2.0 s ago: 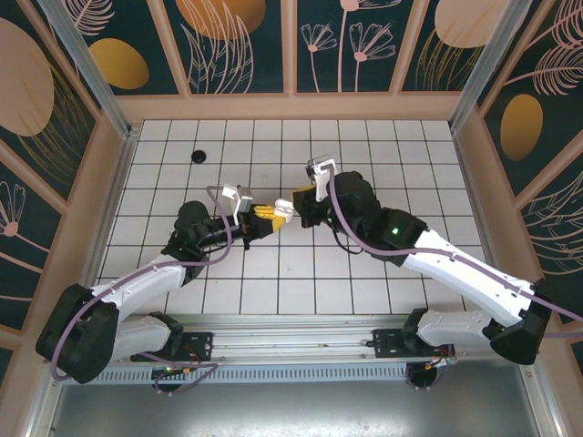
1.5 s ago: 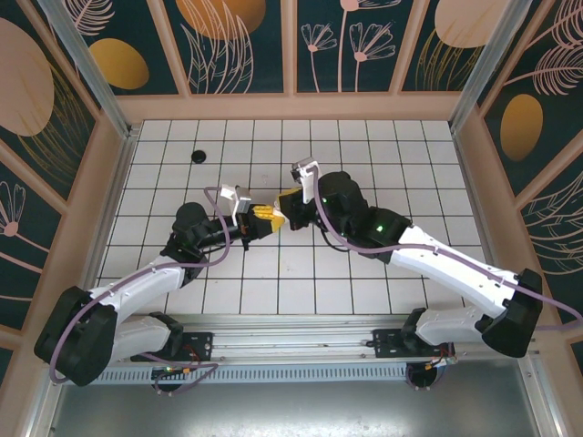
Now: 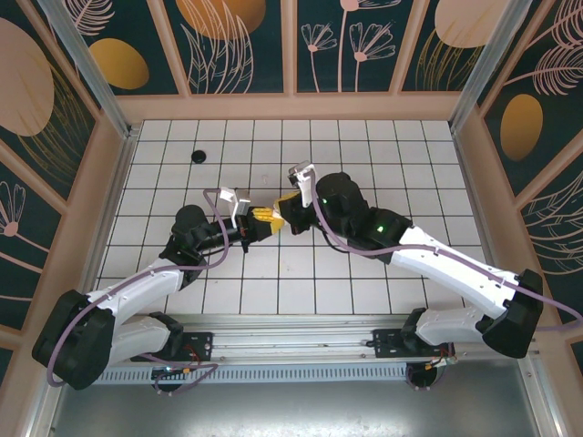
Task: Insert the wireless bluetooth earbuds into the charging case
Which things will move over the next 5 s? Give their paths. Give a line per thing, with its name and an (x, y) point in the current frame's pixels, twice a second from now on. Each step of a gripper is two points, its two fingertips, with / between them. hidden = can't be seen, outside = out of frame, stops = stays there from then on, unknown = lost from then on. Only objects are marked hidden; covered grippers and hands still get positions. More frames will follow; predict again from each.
white charging case: (281, 213) (281, 213) (281, 213) (280, 214) (277, 212) (270, 213) (245, 209) stops
white earbud: hidden hidden hidden hidden hidden (267, 210) (242, 207) stops
robot's left gripper: (279, 216)/(280, 218) (279, 216)/(280, 218) (279, 217)/(280, 218) (279, 218)/(280, 219) (277, 216)/(277, 217) (267, 216)/(268, 217) (240, 213)/(241, 213) stops
robot's right gripper: (281, 202)/(282, 201) (283, 202)/(284, 201) (279, 204)/(280, 203) (276, 212)/(280, 209) (273, 214)/(283, 208) (271, 193)/(284, 187) (287, 156)/(299, 156) (267, 166)/(276, 166) (262, 178)/(272, 177) (262, 178)/(270, 178) (269, 176)/(270, 176)

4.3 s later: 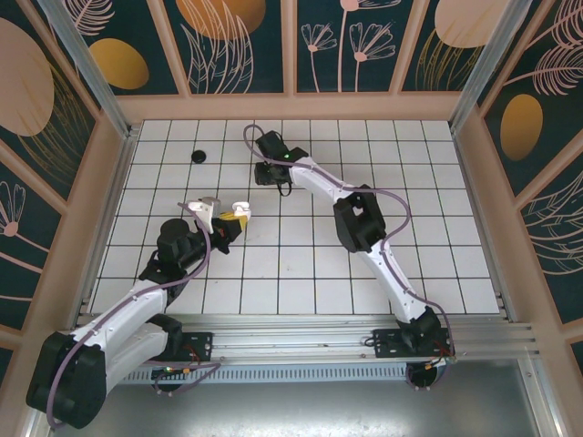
white charging case: (241, 211) (240, 210) (247, 214) (256, 214) (267, 213) (277, 212) stops
white earbud: (238, 209) (236, 208) (243, 212) (253, 211) (263, 210) (273, 209) stops
robot's left gripper: (240, 216)/(241, 216) (238, 215)/(239, 216) (242, 217)/(243, 218) (252, 217)/(253, 218) (262, 217)/(263, 218) (278, 216)/(279, 217) (279, 216)/(280, 216) (279, 215)/(280, 216) (279, 215)/(280, 215) stops
robot's right gripper: (261, 177)/(271, 176) (265, 177)/(268, 177) (292, 189)/(293, 189) (331, 233)/(336, 234) (326, 223)/(336, 226) (334, 224)/(345, 226) (330, 231)/(341, 232) (330, 232)/(339, 232) (322, 233)/(331, 233) (322, 234)/(331, 235) (323, 238)/(332, 236)

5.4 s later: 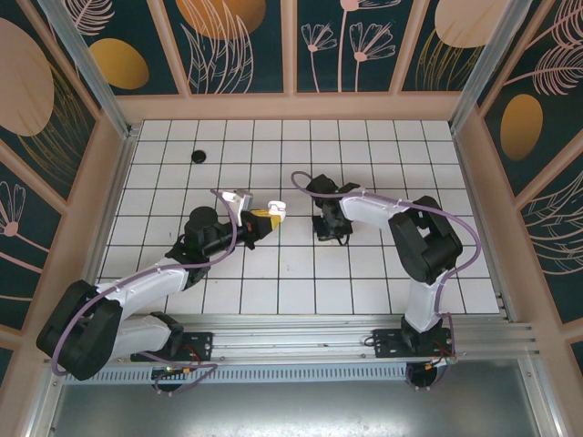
white charging case: (277, 211) (277, 210) (292, 199) (306, 184) (308, 181) (309, 181) (309, 181) (310, 182) (312, 186) (314, 190) (313, 191)
white earbud: (273, 208) (273, 208) (289, 198) (303, 182) (305, 180) (306, 180) (306, 180) (307, 181) (309, 185) (311, 189) (312, 191)
robot's left gripper: (274, 215)/(275, 216) (274, 216)/(275, 217) (291, 203)/(292, 204) (305, 187)/(306, 189) (306, 187)/(308, 188) (307, 186)/(308, 188) (307, 187)/(308, 188) (307, 187)/(308, 188) (308, 188)/(309, 189) (311, 190)/(312, 191) (316, 202)/(317, 204)
robot's right gripper: (326, 237)/(330, 236) (334, 227)/(336, 227) (347, 177)/(348, 177) (334, 169)/(335, 169) (323, 170)/(323, 170) (319, 172)/(319, 172) (317, 173)/(317, 173) (317, 177)/(317, 177) (313, 177)/(319, 182) (321, 165)/(333, 172) (326, 171)/(329, 173)

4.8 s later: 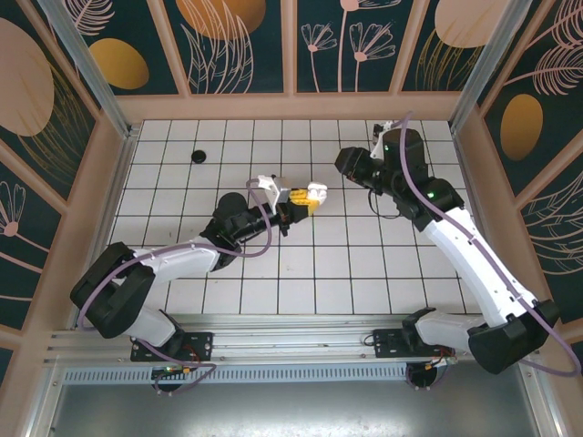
white charging case: (316, 193) (308, 186) (300, 180) (299, 182) (303, 182) (293, 179) (271, 175) hidden (265, 175) stops
robot's left gripper: (313, 197)/(314, 199) (315, 202)/(316, 203) (300, 190)/(301, 191) (297, 184)/(297, 185) (298, 186)/(299, 187) (291, 175)/(292, 175) (267, 178)/(269, 178) (263, 178)/(268, 177) (241, 162)/(265, 164) (197, 169)/(228, 171) (168, 183)/(202, 181)
robot's right gripper: (338, 158)/(345, 162) (316, 180)/(316, 180) (330, 189)/(332, 189) (330, 183)/(333, 184) (307, 174)/(307, 174) (325, 174)/(328, 175) (380, 187)/(402, 197) (407, 194)/(432, 212) (408, 204)/(438, 216) (404, 198)/(435, 207) (395, 197)/(425, 203)

